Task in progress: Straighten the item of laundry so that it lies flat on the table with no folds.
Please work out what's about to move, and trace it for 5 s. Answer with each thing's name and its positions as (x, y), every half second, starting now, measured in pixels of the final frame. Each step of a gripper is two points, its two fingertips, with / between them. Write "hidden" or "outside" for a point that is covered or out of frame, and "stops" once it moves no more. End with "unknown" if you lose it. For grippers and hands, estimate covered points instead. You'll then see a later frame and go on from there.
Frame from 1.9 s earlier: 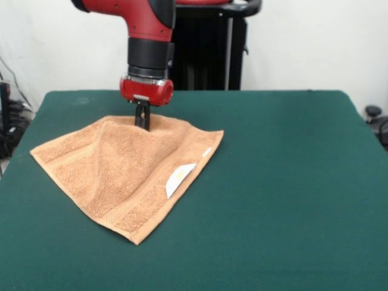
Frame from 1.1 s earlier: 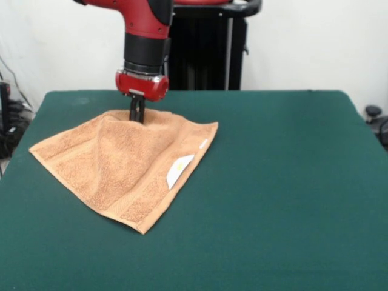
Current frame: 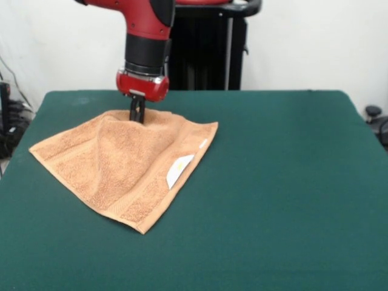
gripper: (137, 125)/(137, 125) (137, 124)/(137, 124) (137, 124)/(121, 119) (137, 124)/(121, 119) (137, 124)/(121, 119) (137, 124)/(121, 119) (130, 114)/(115, 108) (118, 91)/(103, 85) (120, 90)/(105, 84) (121, 90)/(106, 84) (124, 90)/(115, 87)

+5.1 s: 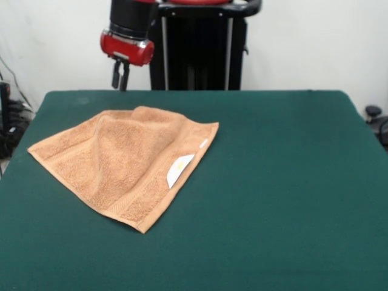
gripper: (123, 90)/(117, 88) (122, 89)/(122, 89) (130, 91)/(130, 91) (134, 96)/(134, 96) (124, 110)/(124, 110) (117, 125)/(117, 125) (122, 135)/(122, 135) (122, 135)/(122, 135) (122, 135)/(122, 135) (122, 135)/(122, 135) (121, 135)/(119, 133)

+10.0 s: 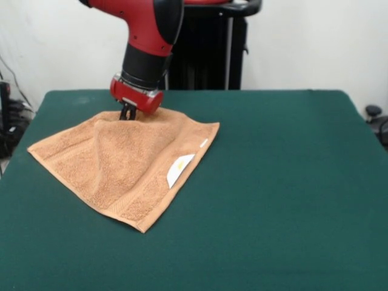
gripper: (124, 132)/(124, 132) (123, 131)/(122, 131) (124, 132)/(119, 129) (124, 132)/(119, 129) (124, 132)/(119, 129) (124, 131)/(119, 129) (129, 125)/(120, 121) (136, 116)/(120, 110) (140, 111)/(124, 104) (136, 106)/(120, 100) (147, 102)/(132, 96)

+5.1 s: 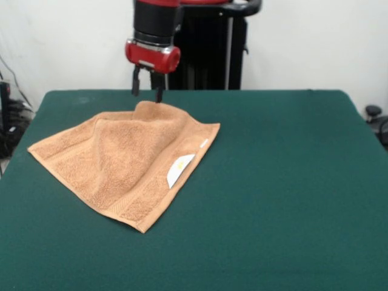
gripper: (154, 101)/(138, 96) (173, 101)/(157, 97) (159, 100)/(143, 95) (148, 102)/(133, 96) (143, 116)/(127, 110) (137, 130)/(120, 124) (135, 141)/(118, 134) (135, 149)/(119, 143) stops

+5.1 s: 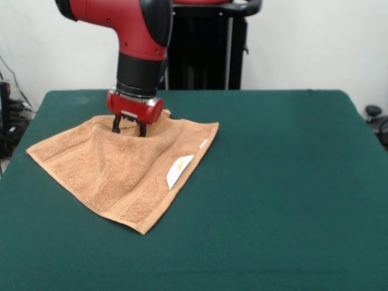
gripper: (137, 151)/(120, 145) (137, 151)/(120, 145) (137, 150)/(120, 145) (136, 150)/(119, 144) (135, 147)/(118, 143) (135, 146)/(118, 141) (135, 146)/(118, 141) (134, 144)/(116, 140) (124, 138)/(123, 138) stops

